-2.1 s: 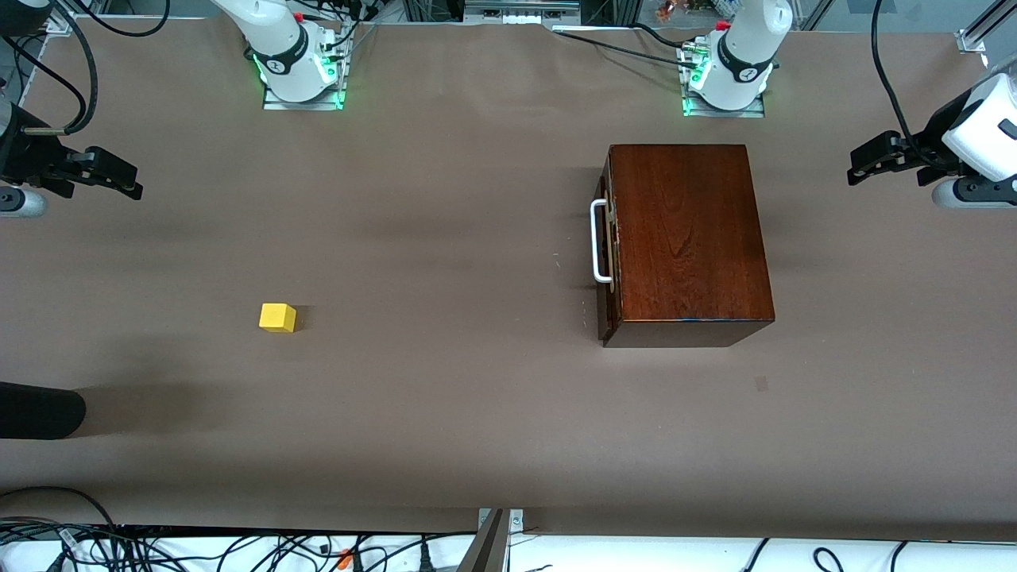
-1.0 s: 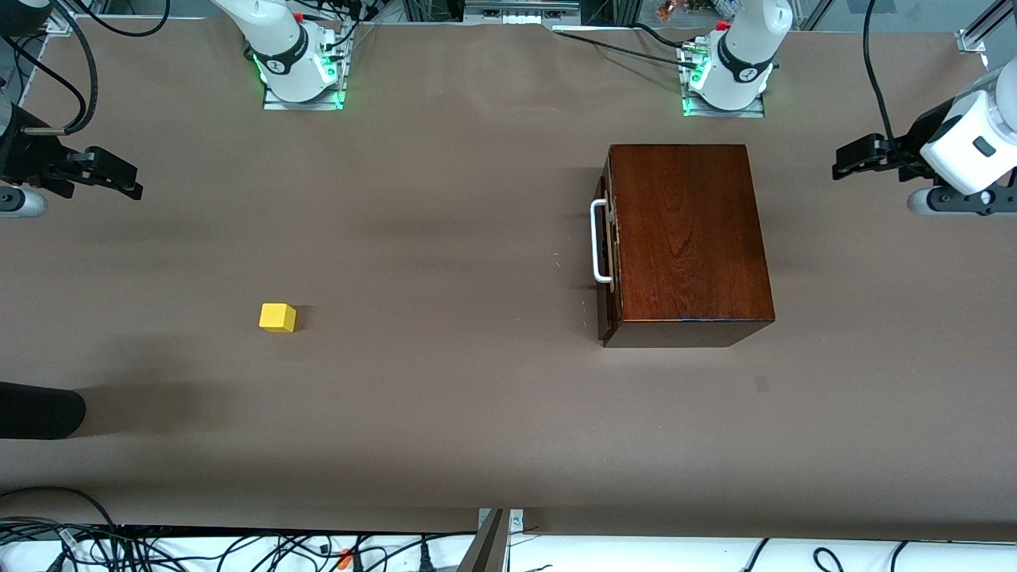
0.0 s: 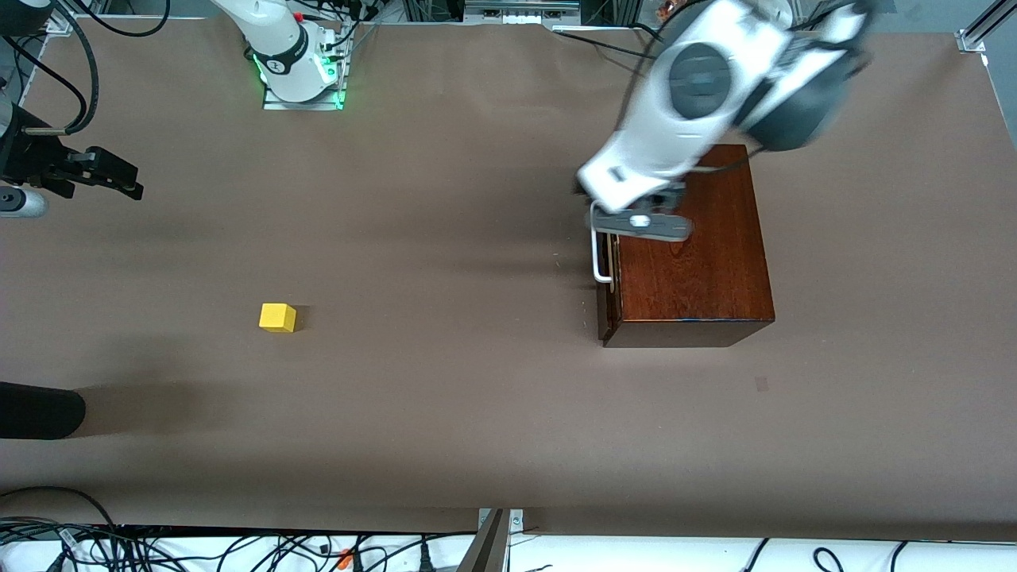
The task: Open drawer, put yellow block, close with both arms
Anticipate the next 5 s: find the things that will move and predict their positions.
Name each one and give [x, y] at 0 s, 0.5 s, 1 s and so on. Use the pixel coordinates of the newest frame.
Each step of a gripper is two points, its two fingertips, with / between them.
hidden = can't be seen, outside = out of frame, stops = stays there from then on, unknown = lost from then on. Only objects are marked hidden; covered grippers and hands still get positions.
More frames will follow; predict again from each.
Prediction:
wooden drawer with white handle: [672, 241] [672, 241] [672, 241] [672, 241] [672, 241] [671, 241] [665, 241] [654, 241] [642, 241] [632, 241] [625, 241]
robot's left gripper: [591, 199]/[644, 207] [540, 217]/[586, 221] [561, 224]/[605, 228] [563, 228]/[606, 231] [557, 228]/[600, 230] [559, 233]/[601, 235] [547, 235]/[589, 236] [532, 235]/[574, 236] [522, 236]/[565, 236] [512, 236]/[555, 236] [507, 235]/[550, 235]

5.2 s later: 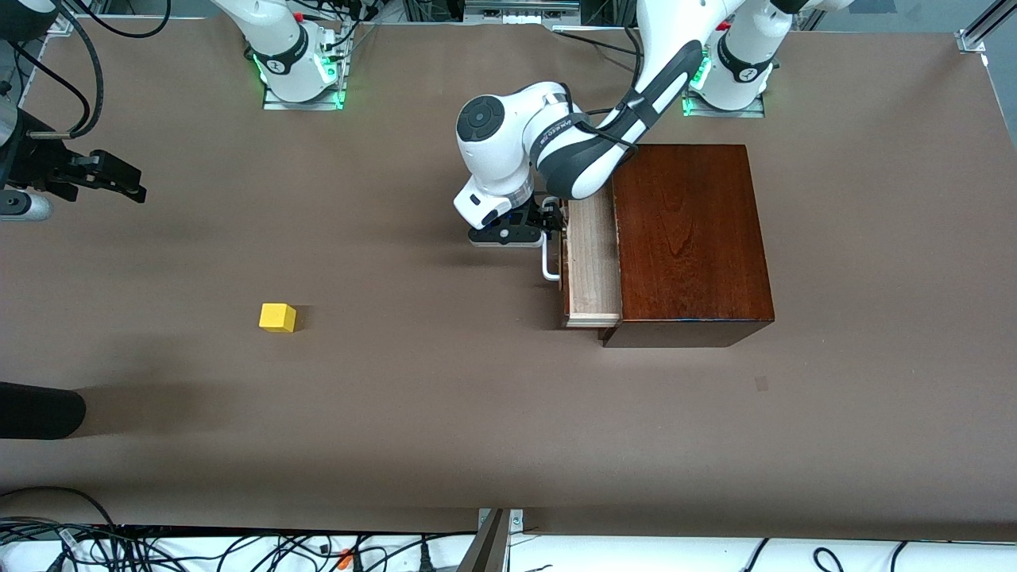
yellow block: [278, 318] [278, 318] [278, 318] [278, 318] [278, 318] [277, 318] [264, 314] [223, 285] [260, 210] [382, 167] [508, 152]
robot's left gripper: [504, 234]/[547, 235] [495, 231]/[539, 232] [534, 227]/[584, 226] [650, 228]/[710, 229] [776, 229]/[837, 238] [820, 204]/[885, 210] [823, 186]/[887, 191] [821, 185]/[885, 188] stops
robot's right gripper: [78, 195]/[140, 197] [112, 205]/[174, 202] [131, 266]/[193, 263] [192, 313]/[244, 310] [231, 315]/[276, 313] [252, 316]/[294, 315] [262, 323]/[286, 322] [209, 288]/[237, 290] [226, 202]/[256, 216] [367, 156]/[385, 181] [512, 141]/[519, 168]

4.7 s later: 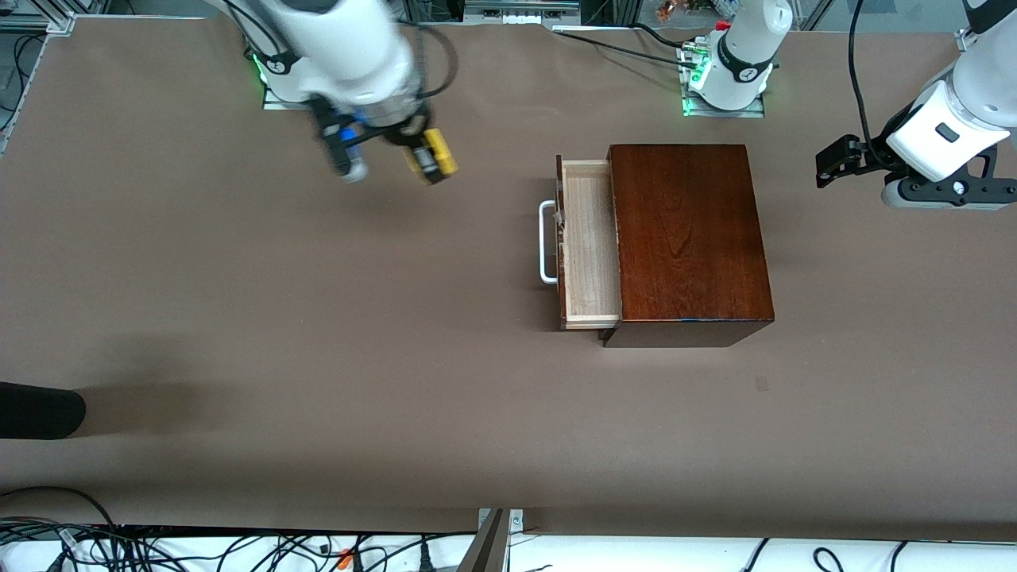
yellow block: [432, 154] [542, 155] [582, 180] [583, 204] [583, 215] stops
robot's left gripper: [821, 181]/[884, 183] [820, 181]/[884, 183] [820, 181]/[883, 183] [820, 181]/[883, 183] [820, 181]/[883, 183] [820, 181]/[883, 183] [820, 181]/[883, 183] [808, 176]/[872, 180] [724, 153]/[782, 169] [637, 126]/[688, 155] [549, 151]/[577, 198]
robot's right gripper: [427, 148]/[440, 175] [541, 145]/[546, 172] [582, 173]/[583, 199] [582, 198]/[582, 223] [582, 207]/[581, 231] [583, 197]/[582, 238] [563, 163]/[566, 209] [445, 168]/[468, 217] [300, 191]/[341, 232] [163, 202]/[218, 227] [88, 205]/[149, 214]

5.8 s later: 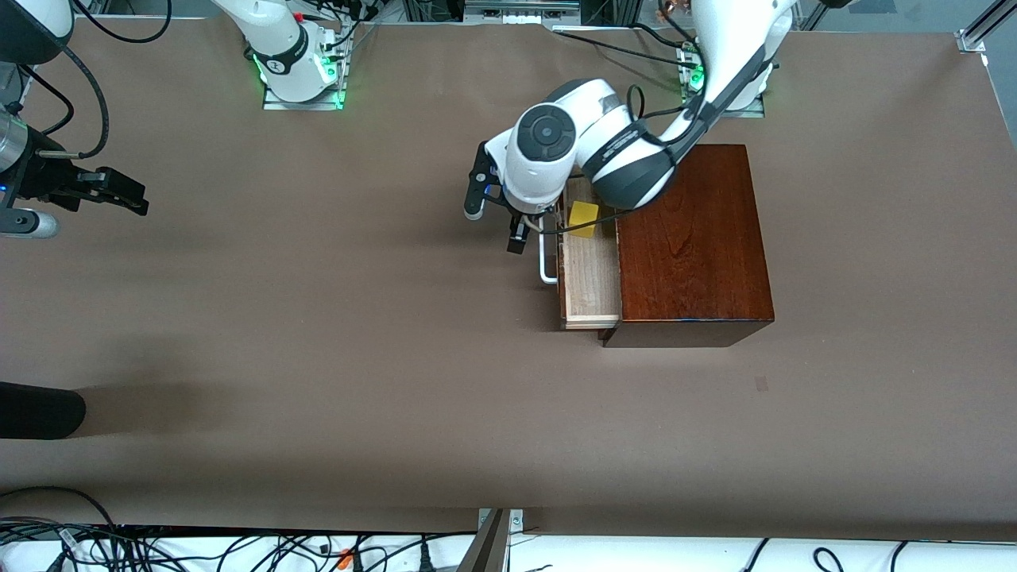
wooden drawer with white handle: [621, 241] [621, 241] [622, 241] [633, 241] [648, 241] [664, 241] stops
robot's left gripper: [526, 198]/[516, 242] [533, 211]/[520, 252] [535, 212]/[524, 253] [551, 211]/[541, 253] [561, 213]/[554, 255] [582, 218]/[577, 263] [586, 219]/[582, 263] [590, 218]/[588, 263] [565, 192]/[577, 239] [609, 164]/[645, 206] [710, 181]/[763, 215]

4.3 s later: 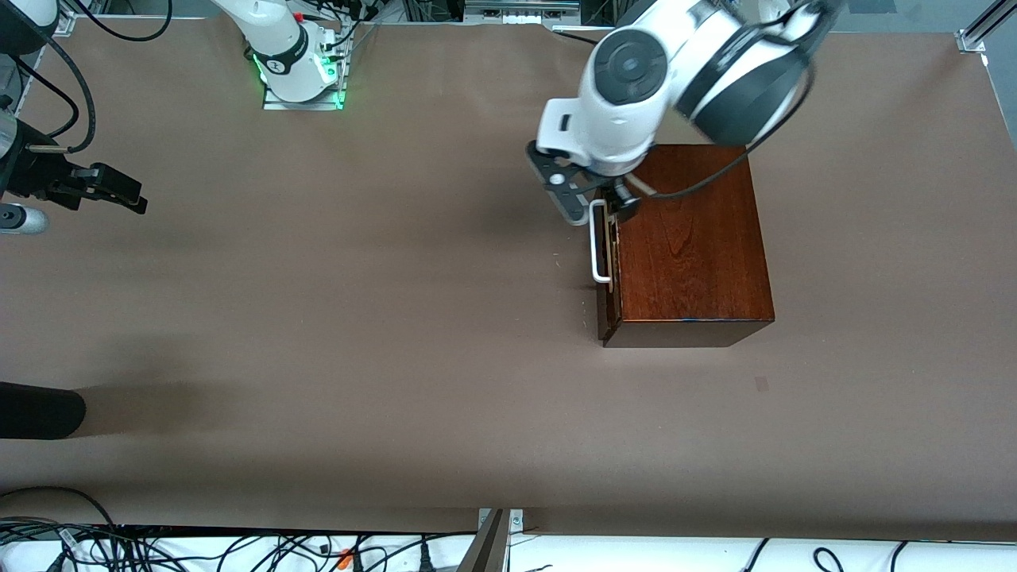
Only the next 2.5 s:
robot's left gripper: [582, 167]/[611, 211] [678, 179]/[725, 216] [789, 181]/[851, 206] [851, 171]/[918, 182] [871, 187]/[937, 193] [866, 191]/[932, 198]

